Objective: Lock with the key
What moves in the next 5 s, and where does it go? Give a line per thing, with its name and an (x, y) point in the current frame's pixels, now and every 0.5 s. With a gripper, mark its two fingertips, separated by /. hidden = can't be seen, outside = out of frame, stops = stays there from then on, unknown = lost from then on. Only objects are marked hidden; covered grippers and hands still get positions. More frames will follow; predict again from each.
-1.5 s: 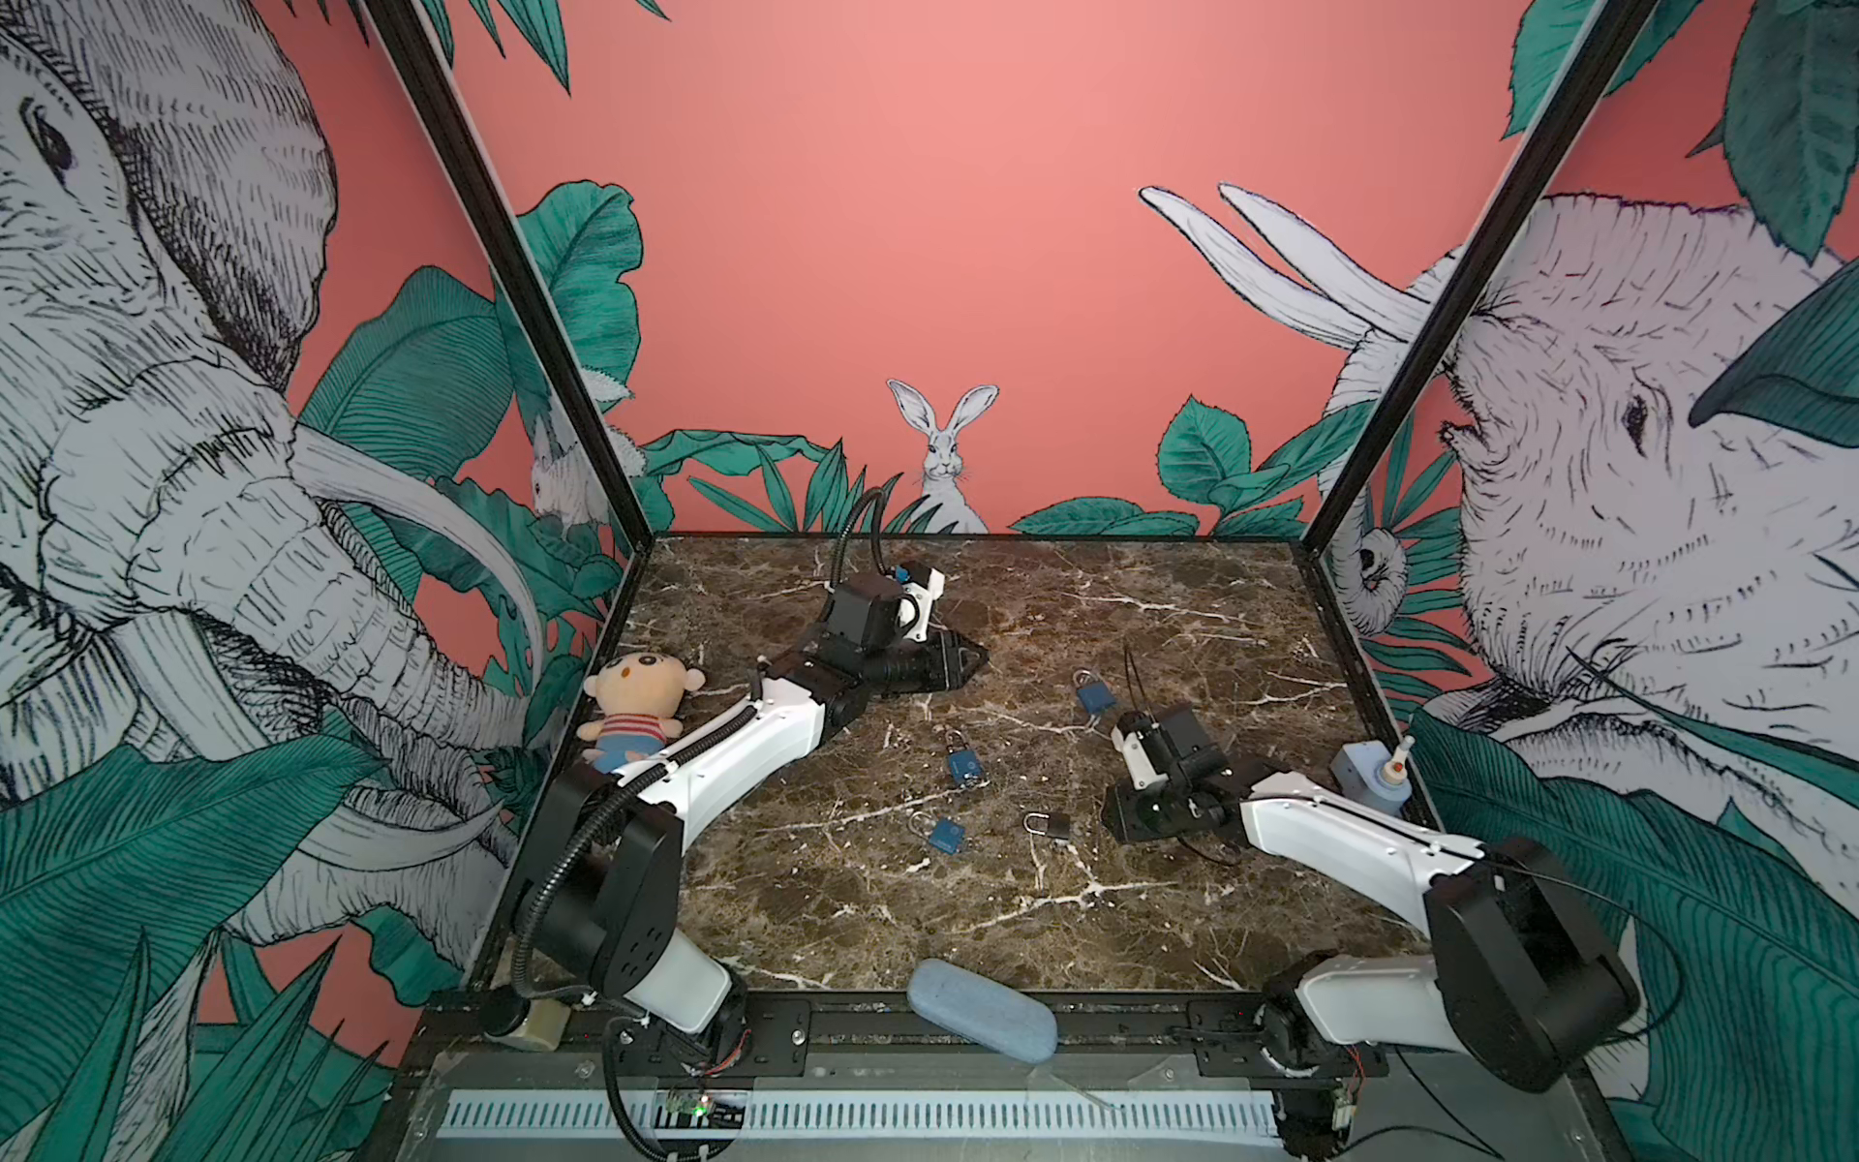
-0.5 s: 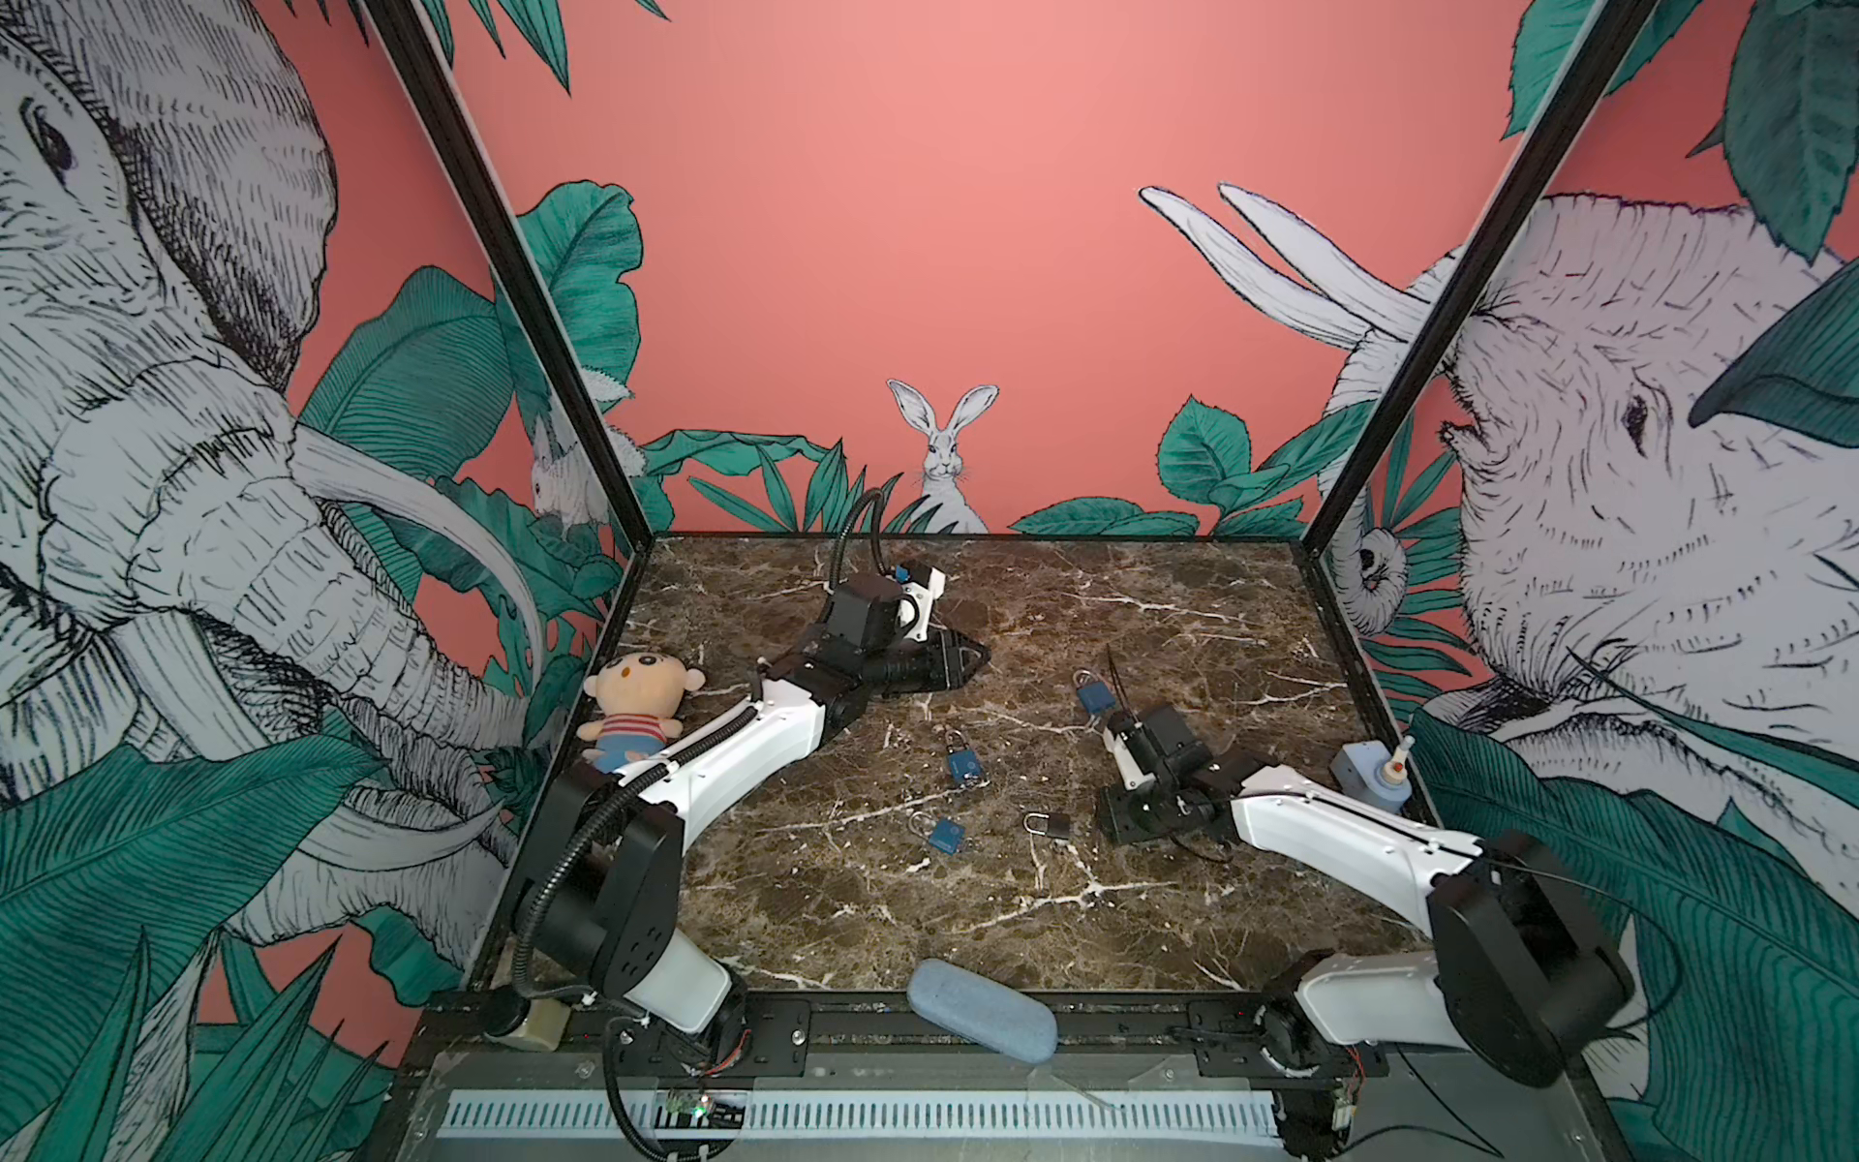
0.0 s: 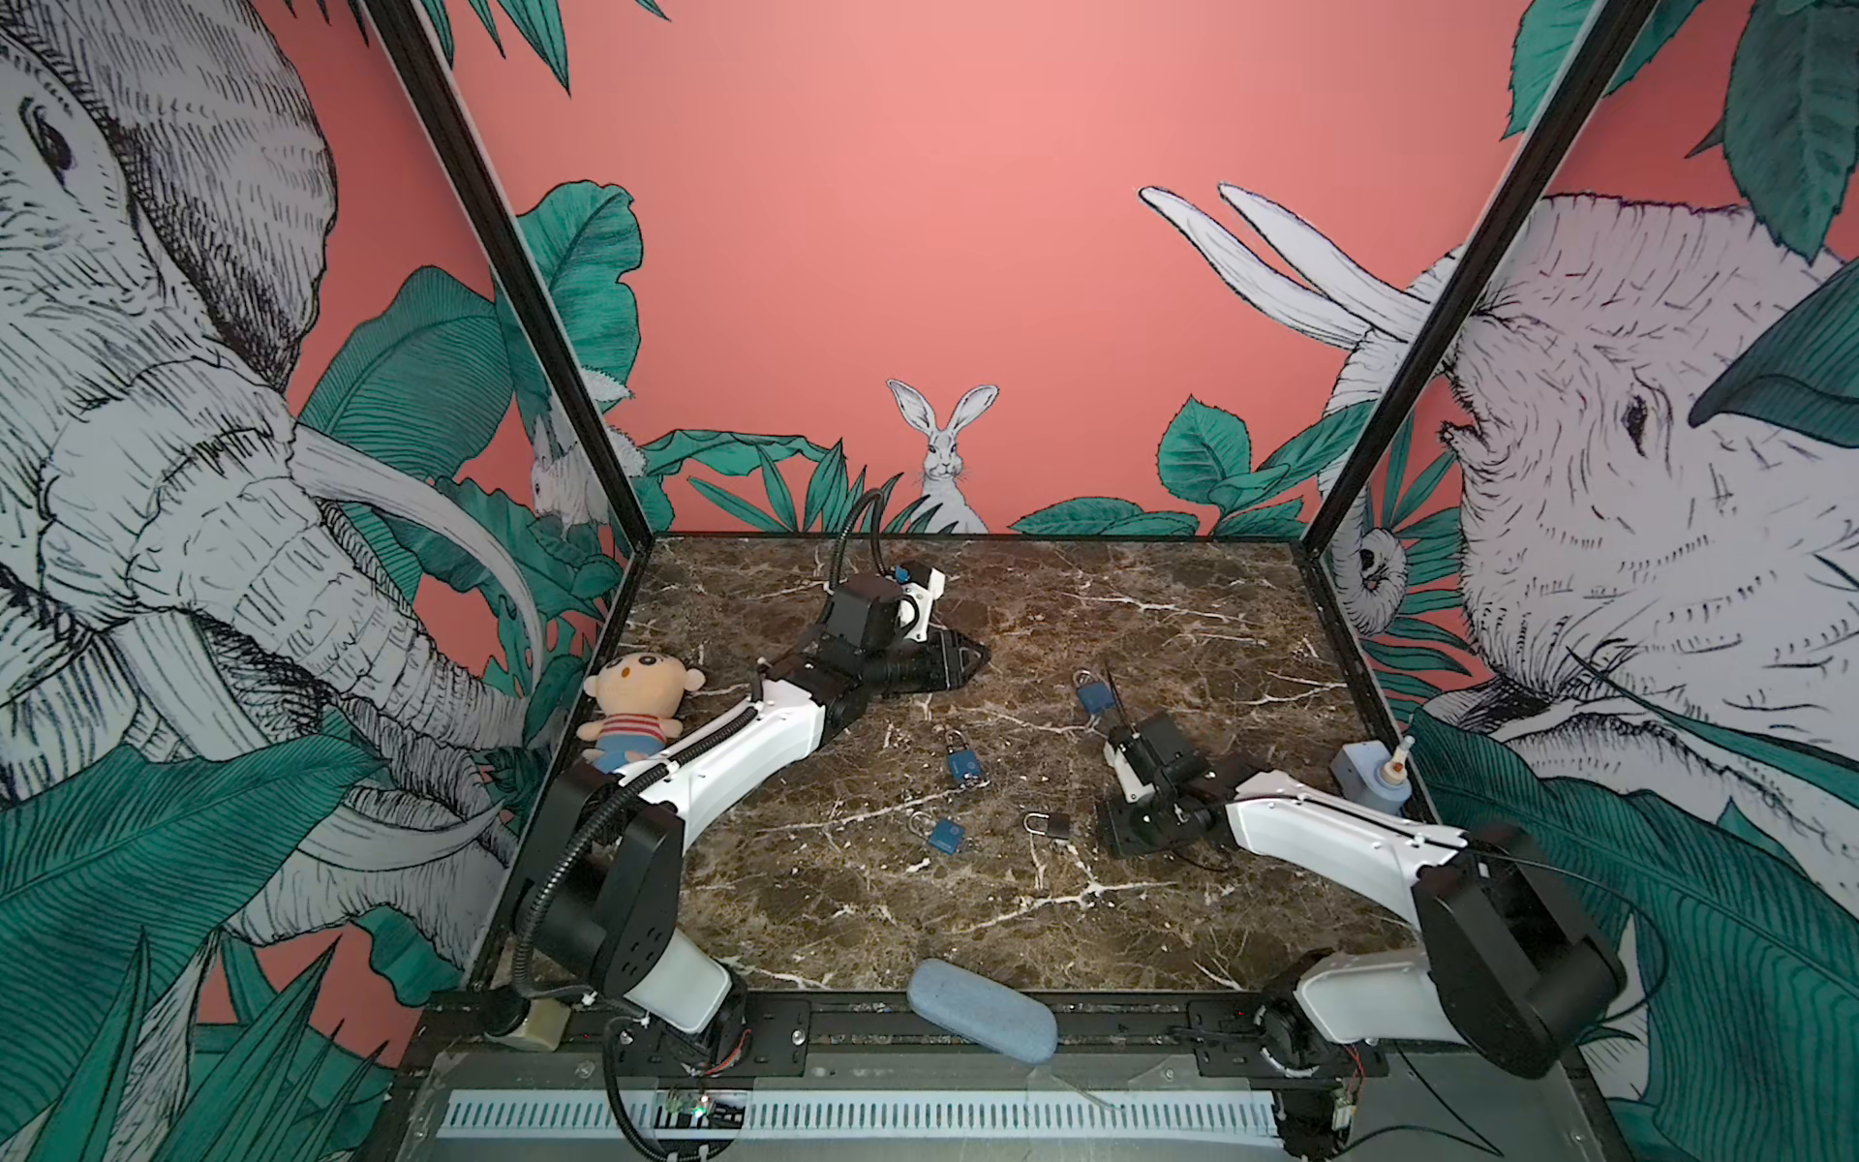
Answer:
black padlock: hidden hidden (1112, 842) (1099, 810) (1069, 762) (1043, 731) (1039, 724) (1037, 721) (1039, 713) (1043, 675) (1036, 630)
small silver key: hidden hidden hidden hidden hidden hidden hidden hidden hidden (1060, 701) (1059, 655)
robot's left gripper: (971, 656)/(990, 654) (972, 655)/(991, 653) (972, 656)/(991, 653) (966, 658)/(983, 656) (987, 673)/(1003, 672) (1022, 695)/(1037, 694) (1028, 699)/(1038, 699) (1032, 702)/(1040, 702) (1040, 702)/(1040, 702) (1037, 663)/(1038, 663) (1033, 620)/(1034, 619)
robot's right gripper: (1100, 837)/(1137, 831) (1106, 848)/(1137, 840) (1107, 843)/(1128, 836) (1103, 821)/(1120, 815) (1063, 765)/(1079, 758) (1041, 748)/(1057, 740) (1035, 741)/(1051, 732) (1033, 738)/(1049, 729) (1035, 738)/(1050, 730) (1068, 701)/(1094, 694) (1076, 646)/(1091, 639)

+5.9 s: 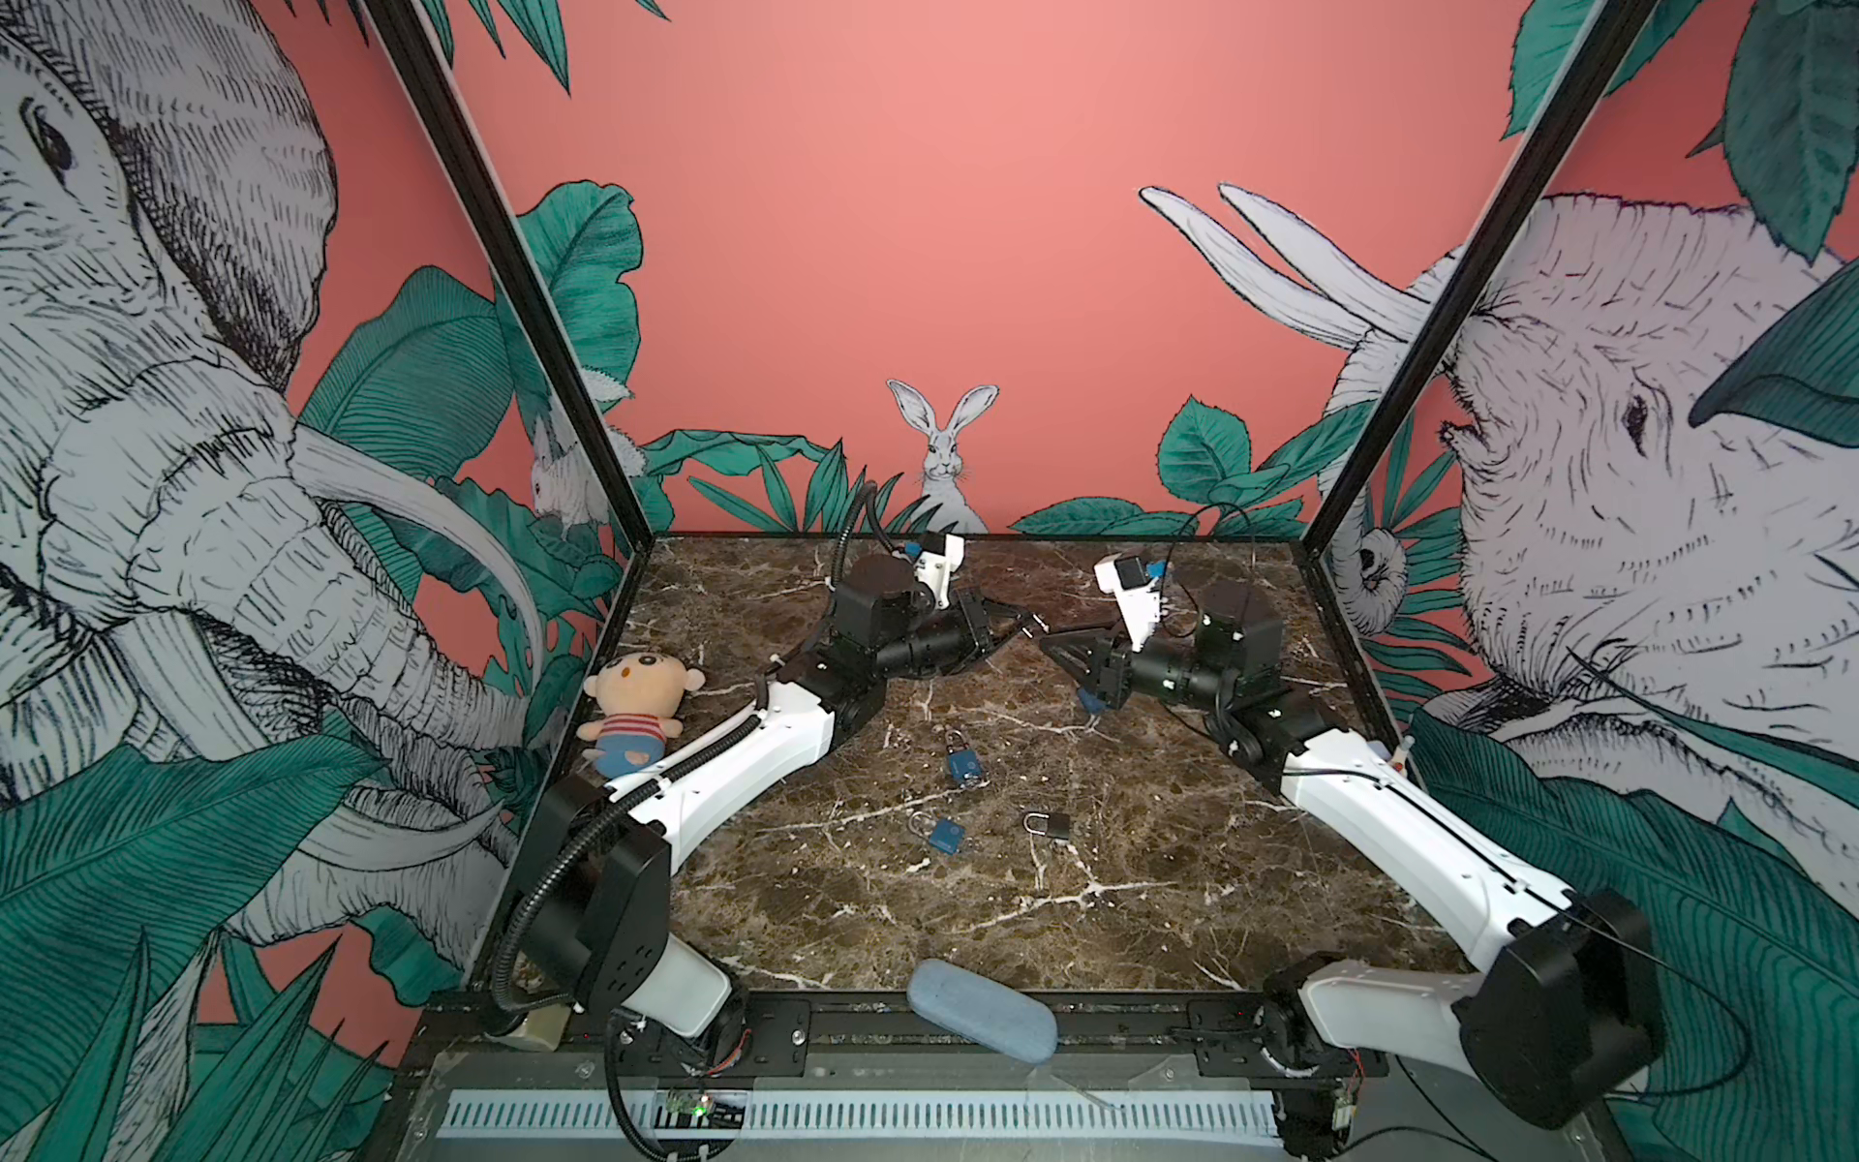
robot's left gripper: (1031, 616)/(1032, 615) (1029, 607)/(1030, 606) (1031, 608)/(1032, 607) (1032, 609)/(1033, 609) (1032, 609)/(1032, 608) (1003, 602)/(1012, 595) (990, 618)/(999, 614) (1007, 639)/(1012, 635) (1018, 642)/(1022, 639) stops

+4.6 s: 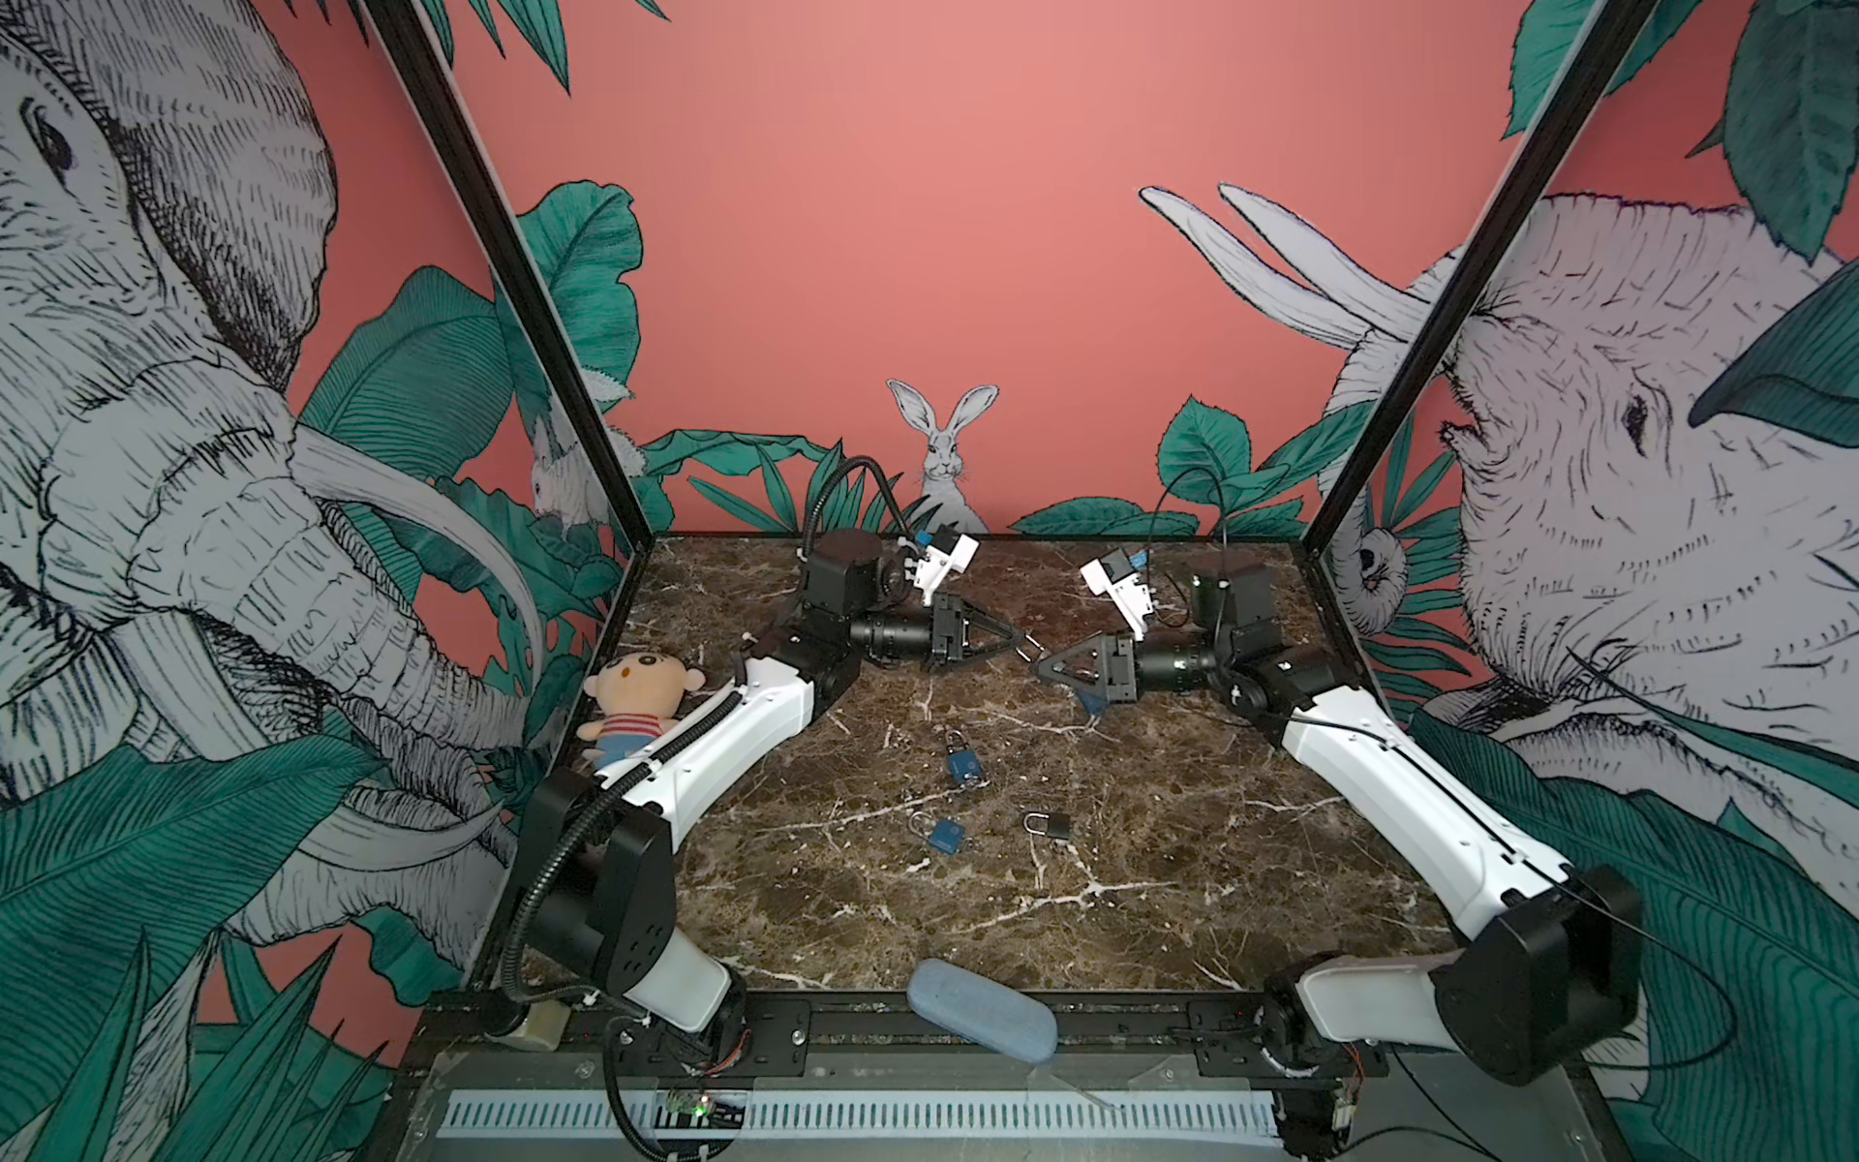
black padlock: (1034, 657) (1031, 651) (1027, 652) (1025, 655) (1024, 658) (1021, 657) (1022, 652) (1029, 645) (1021, 648) (1013, 645) (997, 629)
small silver key: (1057, 680) (1054, 674) (1050, 675) (1049, 678) (1047, 681) (1045, 681) (1045, 676) (1053, 672) (1045, 674) (1036, 670) (1021, 652)
robot's left gripper: (1021, 644)/(1023, 642) (1022, 644)/(1023, 644) (1022, 649)/(1022, 648) (1020, 653)/(1021, 653) (1024, 657)/(1024, 657) (1021, 663)/(1022, 663) (1023, 650)/(1024, 650) (1025, 636)/(1027, 635) (1026, 640)/(1027, 640) (1018, 639)/(1018, 638) (995, 611)/(996, 610)

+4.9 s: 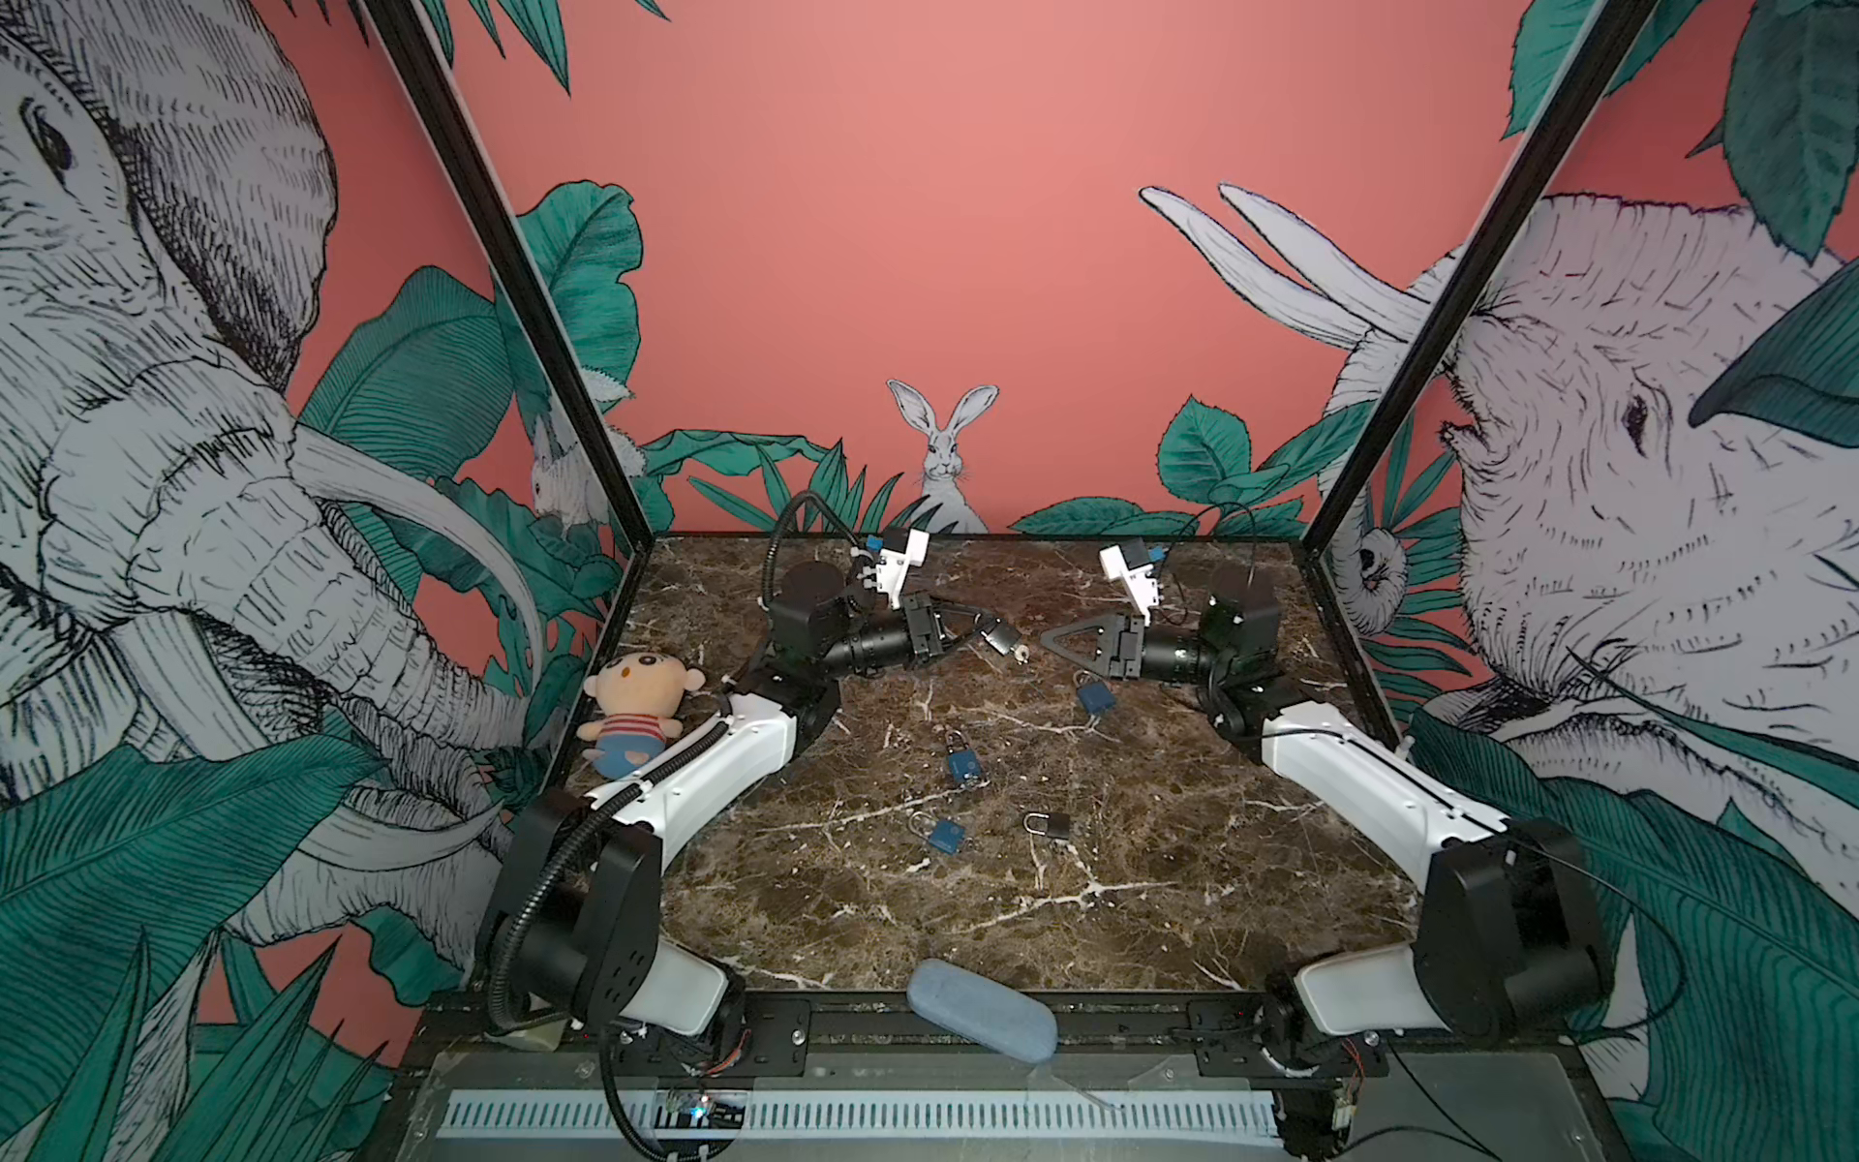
black padlock: (996, 633) (999, 613) (996, 613) (996, 610) (986, 612) (968, 616) (960, 626) (998, 662) (1008, 675) stops
small silver key: (1019, 657) (1025, 633) (1022, 633) (1025, 627) (1031, 633) (1043, 645) (1054, 654) (1069, 656) (1068, 658) (1067, 655) hidden
robot's left gripper: (995, 620)/(995, 619) (997, 598)/(998, 597) (999, 599)/(999, 598) (997, 594)/(997, 593) (994, 596)/(995, 595) (954, 561)/(954, 561) (963, 623)/(964, 622) (1019, 664)/(1020, 663) (1016, 657)/(1017, 657) (998, 656)/(1009, 652) (942, 628)/(955, 621)
robot's right gripper: (1040, 640)/(1042, 643) (1031, 641)/(1031, 643) (1019, 643)/(1020, 643) (1023, 644)/(1023, 644) (1027, 645)/(1027, 645) (1038, 651)/(1038, 651) (1056, 663)/(1056, 663) (1073, 666)/(1073, 666) (1072, 674)/(1072, 674) (1071, 667)/(1072, 668) (1042, 666)/(1042, 666)

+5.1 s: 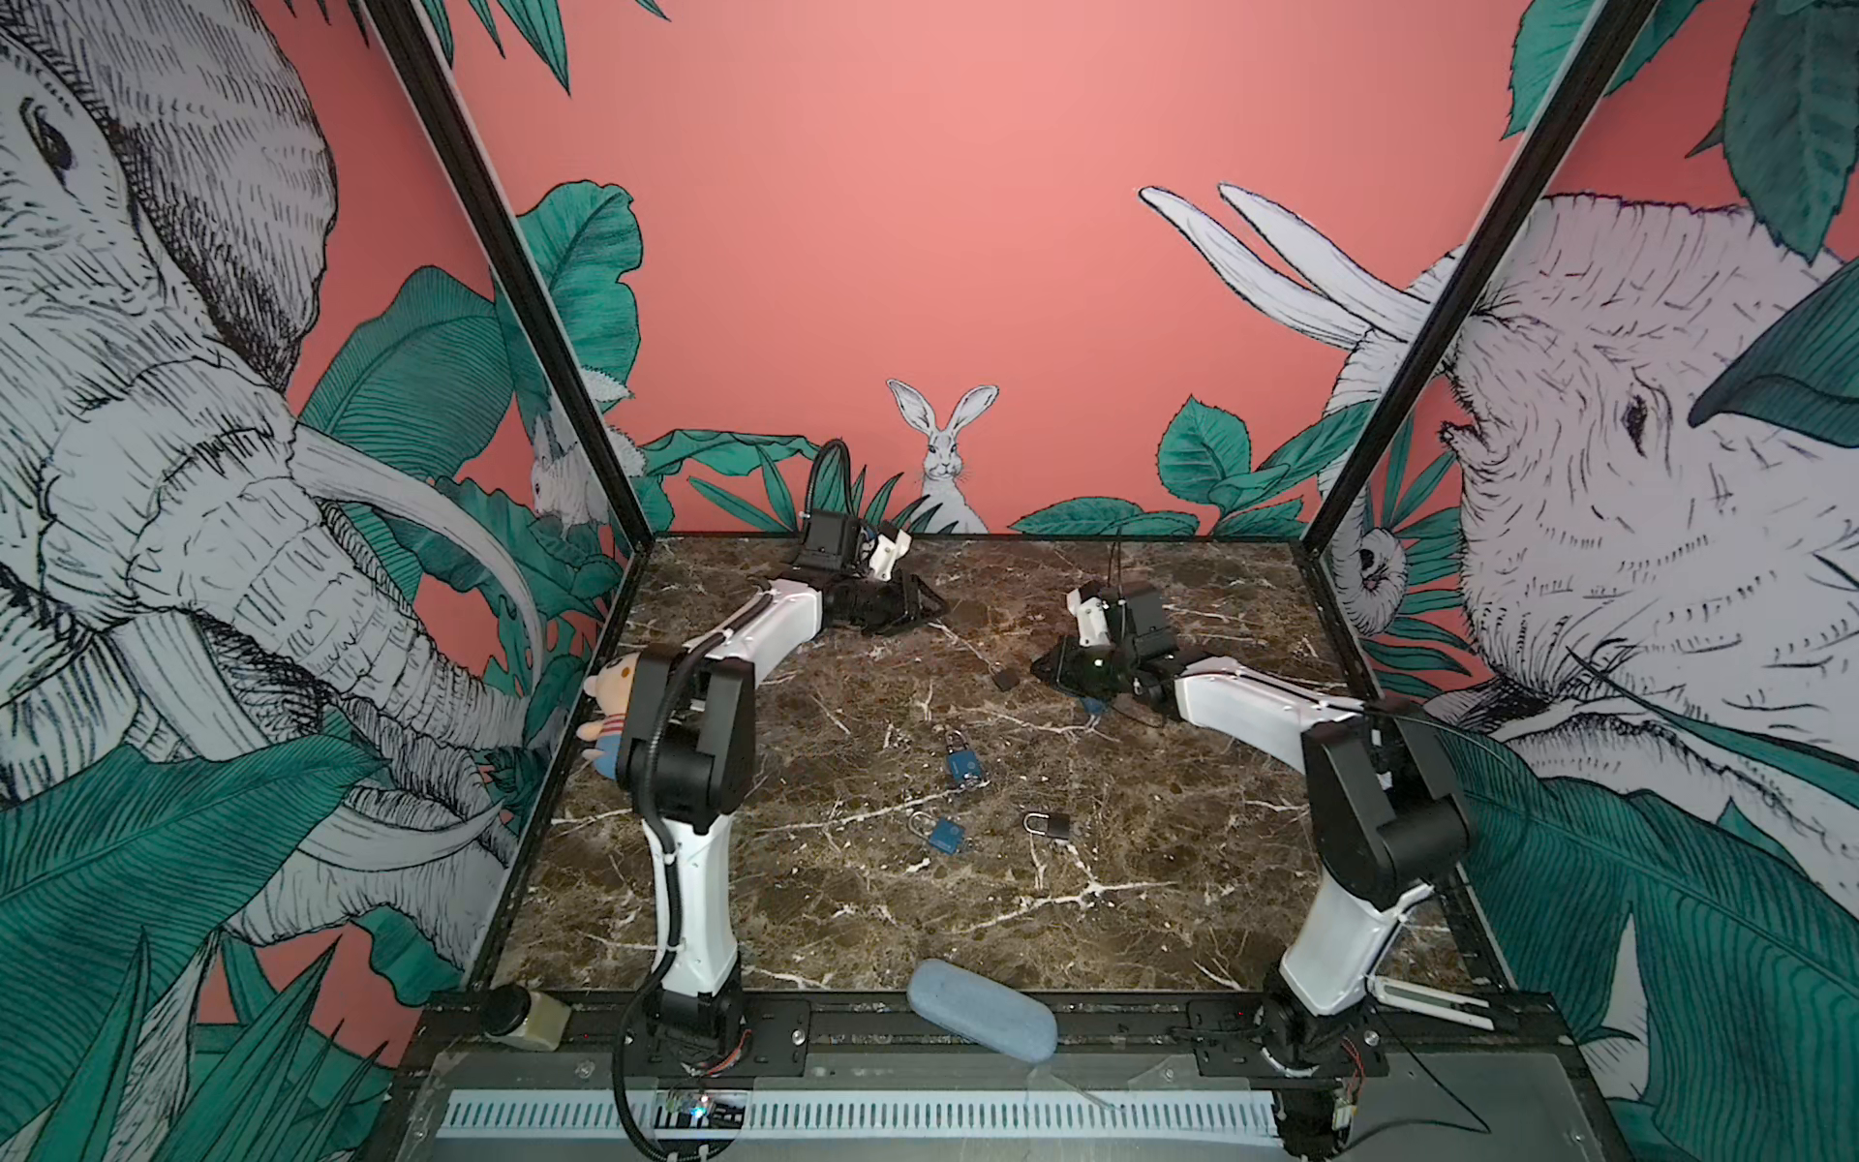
robot's left gripper: (940, 611)/(952, 605) (928, 599)/(939, 593) (928, 595)/(938, 588) (927, 594)/(937, 586) (915, 597)/(928, 591) (920, 653)/(936, 648) (929, 654)/(946, 650) stops
robot's right gripper: (1034, 668)/(1034, 668) (1020, 664)/(1021, 664) (1018, 670)/(1020, 671) (1015, 669)/(1022, 673) (1037, 669)/(1047, 672) (1055, 802)/(1075, 797) (1049, 807)/(1071, 801) (1043, 815)/(1067, 810) (1047, 826)/(1072, 821) stops

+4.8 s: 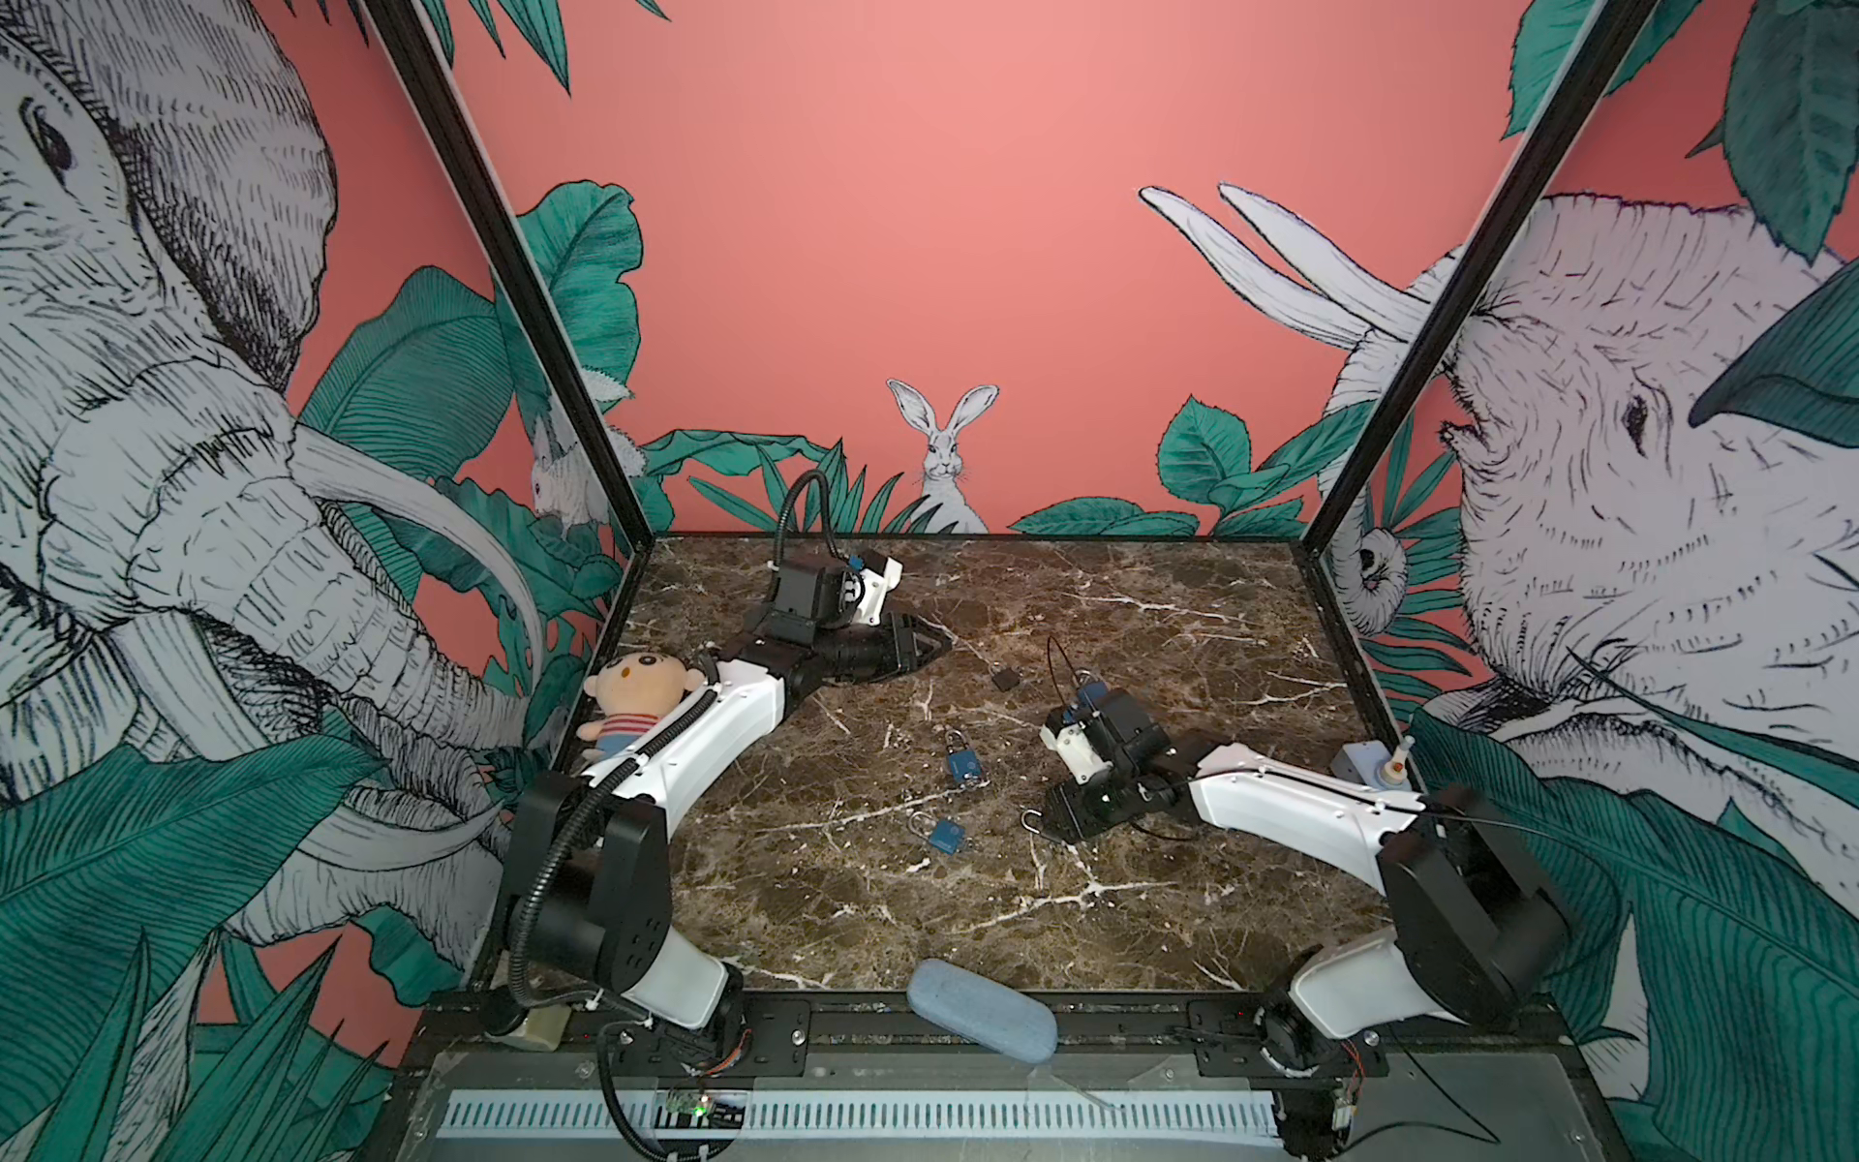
black padlock: (1049, 822) (1049, 822) hidden hidden hidden hidden (1017, 783) (1007, 748) (1003, 738) stops
robot's left gripper: (936, 650)/(951, 644) (936, 650)/(951, 644) (937, 650)/(952, 645) (937, 650)/(952, 645) (938, 650)/(952, 645) (940, 651)/(952, 646) (953, 660)/(965, 656) (976, 698)/(987, 695) (983, 715)/(994, 711) (990, 721)/(999, 718) (998, 722)/(999, 722)
robot's right gripper: (1045, 823)/(1075, 810) (1035, 845)/(1066, 829) (1036, 847)/(1066, 830) (1035, 847)/(1059, 829) (1037, 844)/(1056, 830) (1040, 835)/(1055, 824) (1015, 787)/(1031, 776) (1005, 758)/(1021, 748) stops

